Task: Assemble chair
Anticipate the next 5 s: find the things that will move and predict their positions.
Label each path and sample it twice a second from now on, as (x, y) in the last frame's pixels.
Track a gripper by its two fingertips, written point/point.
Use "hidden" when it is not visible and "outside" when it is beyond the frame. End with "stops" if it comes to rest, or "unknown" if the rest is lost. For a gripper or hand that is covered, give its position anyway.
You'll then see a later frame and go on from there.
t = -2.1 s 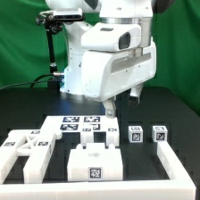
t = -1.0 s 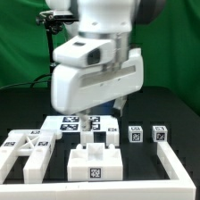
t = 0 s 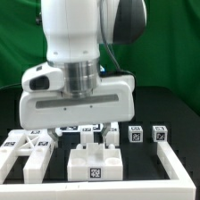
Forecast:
white chair seat: (95, 162) (95, 162) (99, 169) (105, 168) (110, 168) (131, 171) (146, 173) stops
gripper: (62, 148)/(97, 144) (58, 165)/(92, 163) (74, 164)/(78, 164) (75, 164)/(76, 164) (80, 164)/(82, 164) (111, 169)/(113, 169) (113, 171)/(119, 170) (101, 171)/(132, 169) (98, 172)/(134, 169) (96, 133)/(131, 130) (100, 128)/(133, 125)

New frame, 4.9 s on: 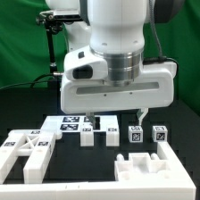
white chair leg: (112, 135) (112, 135) (112, 135) (112, 135) (112, 135) (114, 134) (115, 133) (132, 124) (149, 115) (159, 120) (162, 130)
gripper: (99, 128)/(133, 125) (100, 126)/(130, 125) (100, 131)/(129, 130) (101, 134)/(130, 134) (100, 135)/(128, 135) (108, 135)/(120, 135) (109, 133)/(121, 133) (118, 118)/(131, 117) (141, 108)/(156, 106) (145, 112)/(161, 109) (155, 122)/(171, 120)

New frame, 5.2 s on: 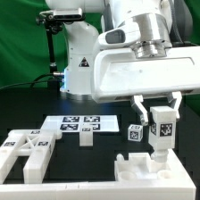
white chair leg: (162, 133) (168, 148) (168, 151) (168, 155) (168, 157) stops
gripper: (152, 124)/(169, 122) (159, 138)/(175, 136) (159, 143)/(175, 141) (159, 150)/(174, 148) (152, 152)/(180, 148) (149, 152)/(184, 147) (156, 149)/(193, 143) (151, 152)/(187, 144) (160, 150)/(177, 148) (162, 151)/(179, 153) (163, 151)/(177, 154)

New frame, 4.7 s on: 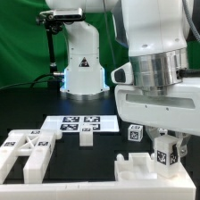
gripper: (163, 151)/(177, 154) (151, 151)/(184, 154) (147, 154)/(187, 151) (155, 157)/(187, 148) (162, 154)/(179, 151) (159, 152)/(175, 155) (152, 151)/(179, 157) (146, 151)/(186, 148) (148, 158)/(179, 149) (156, 155)/(172, 153) (162, 152)/(179, 155)

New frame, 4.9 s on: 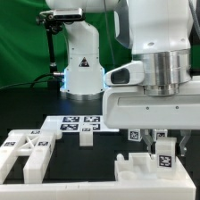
white chair seat: (146, 173) (146, 173) (146, 173) (146, 173) (146, 173) (145, 172) (145, 172) (146, 173) (145, 172) (144, 171) (142, 170)
gripper: (160, 153)/(177, 155) (167, 149)/(178, 154) (152, 150)/(190, 155) (147, 154)/(186, 152) (158, 154)/(184, 149) (160, 153)/(178, 153) (161, 152)/(176, 156) (163, 151)/(172, 158) (164, 151)/(166, 158) (162, 148)/(162, 161) (157, 122)/(163, 132)

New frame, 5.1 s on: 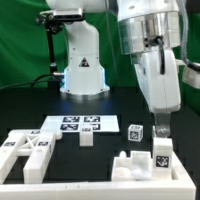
gripper: (157, 123)/(163, 134) (151, 123)/(161, 133) (129, 115)/(146, 121) (114, 125)/(143, 128) (93, 135)/(123, 137) (86, 137)/(118, 137) (74, 137)/(104, 136) (74, 129)/(104, 126) (74, 130)/(103, 128) (72, 133)/(100, 133) (79, 133)/(94, 133)

